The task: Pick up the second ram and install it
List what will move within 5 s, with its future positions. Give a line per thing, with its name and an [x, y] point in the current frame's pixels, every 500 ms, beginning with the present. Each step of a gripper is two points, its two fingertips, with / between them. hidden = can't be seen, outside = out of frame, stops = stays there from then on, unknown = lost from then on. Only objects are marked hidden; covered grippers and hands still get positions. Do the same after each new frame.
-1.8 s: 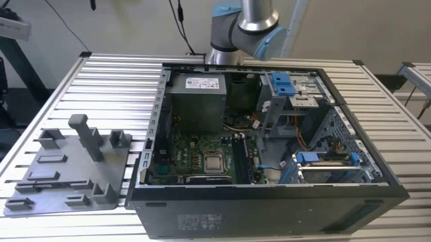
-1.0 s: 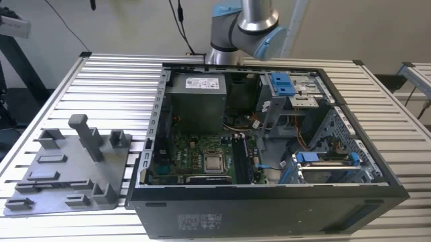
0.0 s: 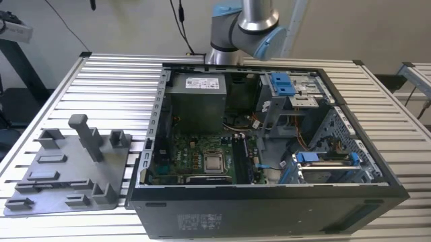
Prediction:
gripper: outside [0, 126]/[0, 126] [0, 126]/outside [3, 122]/outside [4, 117]/outside [7, 118]/outside [10, 121]/outside [13, 124]/[1, 144] [16, 126]/[5, 146] [19, 128]/[9, 148] [23, 131]/[13, 150]

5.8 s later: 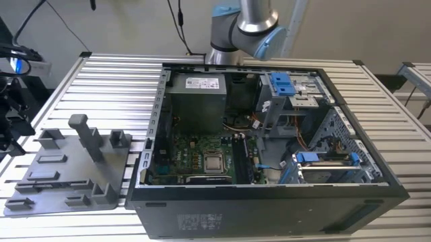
gripper: [27, 135]/[18, 154] [30, 138]/[21, 157] [32, 140]/[23, 159] [33, 142]/[25, 161] [35, 145]/[27, 163] [38, 147]/[30, 166] [42, 150]/[34, 169] [45, 153]/[37, 172] [46, 158]/[38, 177] [47, 161]/[39, 181] [48, 165]/[40, 185]

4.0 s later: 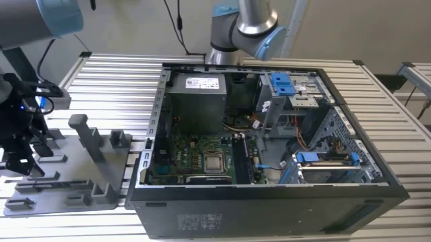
gripper: [46, 158]/[38, 177] [47, 161]/[39, 181] [48, 165]/[40, 185] [49, 168]/[41, 188] [50, 171]/[42, 191] [51, 174]/[43, 193] [52, 176]/[45, 195] [53, 177]/[46, 196] [53, 177]/[46, 197] [53, 178]/[47, 196] [52, 182]/[49, 192]

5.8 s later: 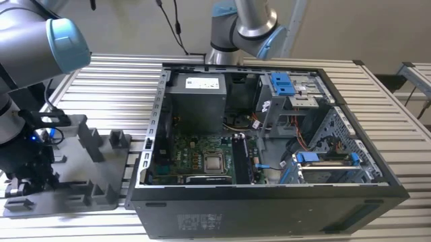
RAM stick: [53, 186] [53, 186] [53, 186] [53, 186] [53, 186] [53, 186] [52, 185] [50, 184] [48, 182] [46, 180] [44, 178]
gripper: [51, 185]/[50, 189] [51, 186]/[50, 188] [51, 186]/[50, 188] [51, 186]/[50, 188] [51, 186]/[50, 188] [51, 186]/[50, 188] [50, 185]/[49, 187] [48, 183]/[47, 185] [46, 182]/[46, 184] [44, 180]/[44, 182] [42, 177]/[41, 179]

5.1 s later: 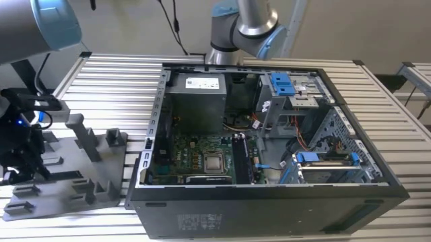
RAM stick: [44, 177] [42, 175] [38, 171] [35, 168] [32, 165] [28, 160] [24, 156] [18, 149] [14, 144] [11, 141] [7, 136]
gripper: [41, 177]/[40, 179] [39, 174]/[38, 176] [35, 171]/[34, 173] [32, 167]/[31, 169] [28, 163]/[27, 165] [24, 159]/[23, 161] [19, 154]/[18, 156] [12, 147]/[11, 149] [6, 142]/[5, 144] [4, 139]/[2, 141] outside

